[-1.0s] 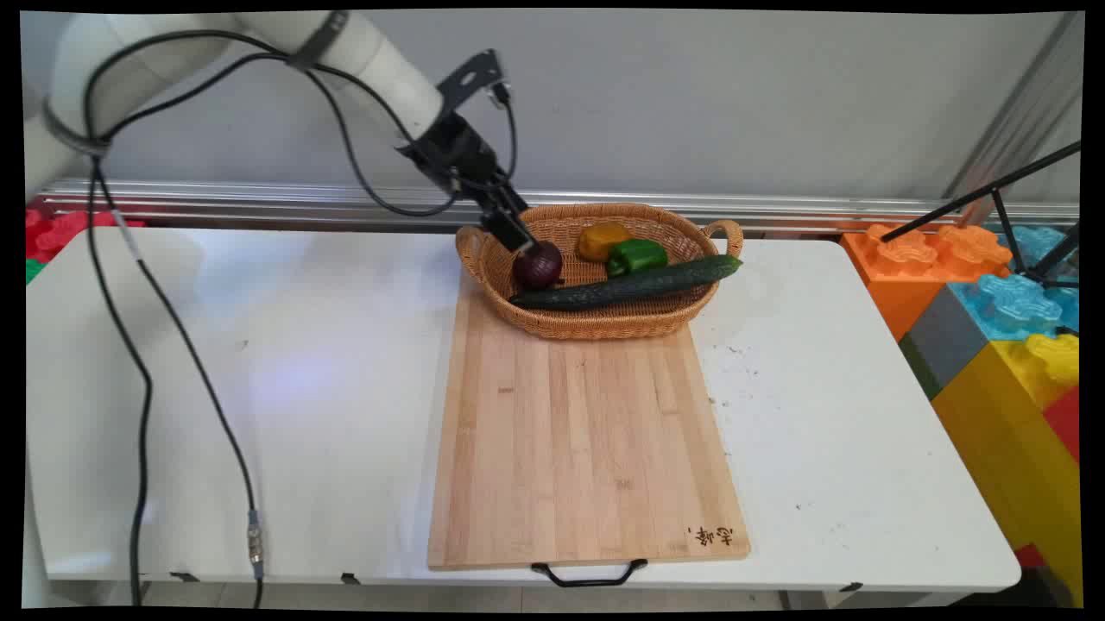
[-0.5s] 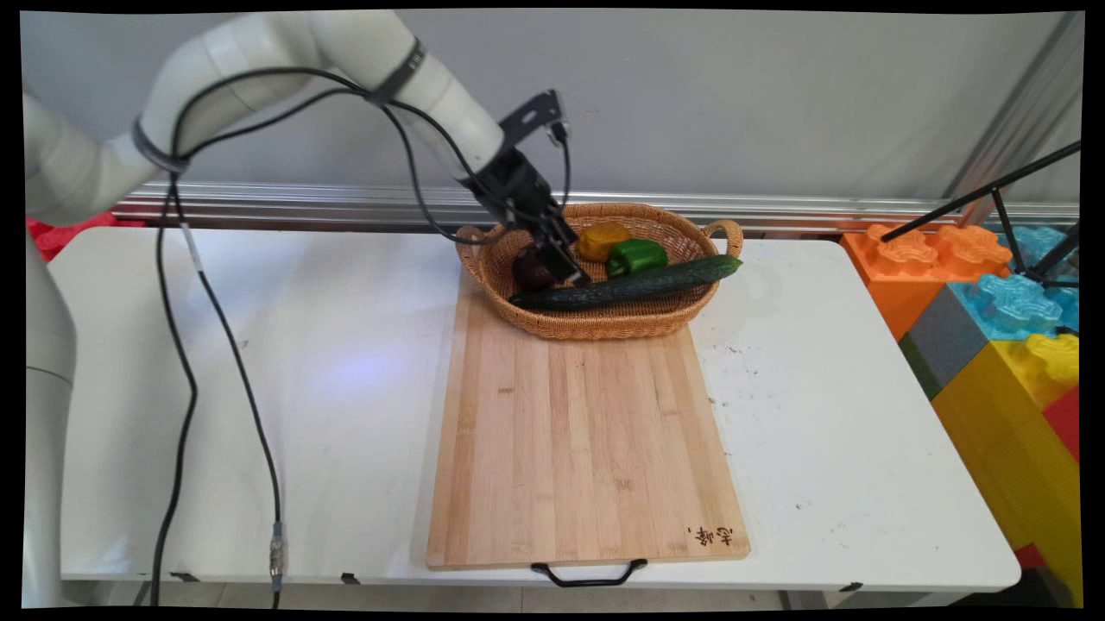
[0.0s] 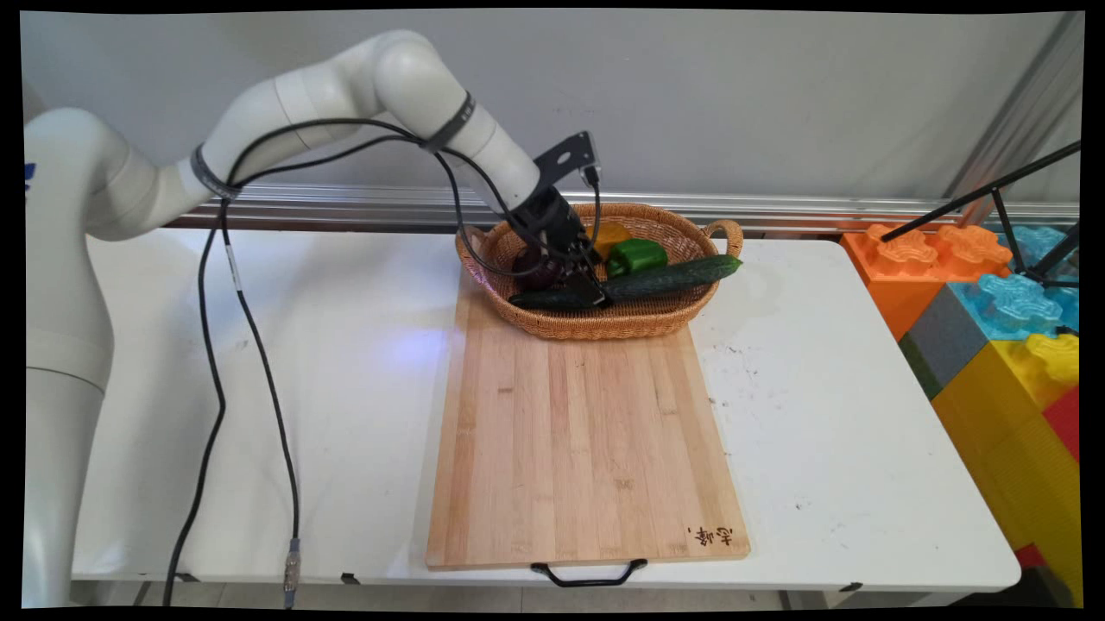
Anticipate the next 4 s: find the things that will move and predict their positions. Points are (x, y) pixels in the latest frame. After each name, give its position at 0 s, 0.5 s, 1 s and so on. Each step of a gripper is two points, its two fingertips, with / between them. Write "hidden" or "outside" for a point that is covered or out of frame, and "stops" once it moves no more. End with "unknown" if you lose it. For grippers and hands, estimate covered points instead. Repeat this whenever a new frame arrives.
long green cucumber: (627, 286) (627, 286) (627, 286) (627, 253) (625, 264) (589, 340) (554, 390) (549, 387) (546, 370)
black robot gripper: (599, 305)/(597, 276) (605, 312)/(602, 282) (603, 309)/(599, 286) (602, 274)/(597, 253) (597, 288)/(592, 264) (560, 364)/(558, 337) (526, 408)/(527, 380) (523, 404)/(525, 378) (523, 411)/(523, 355)

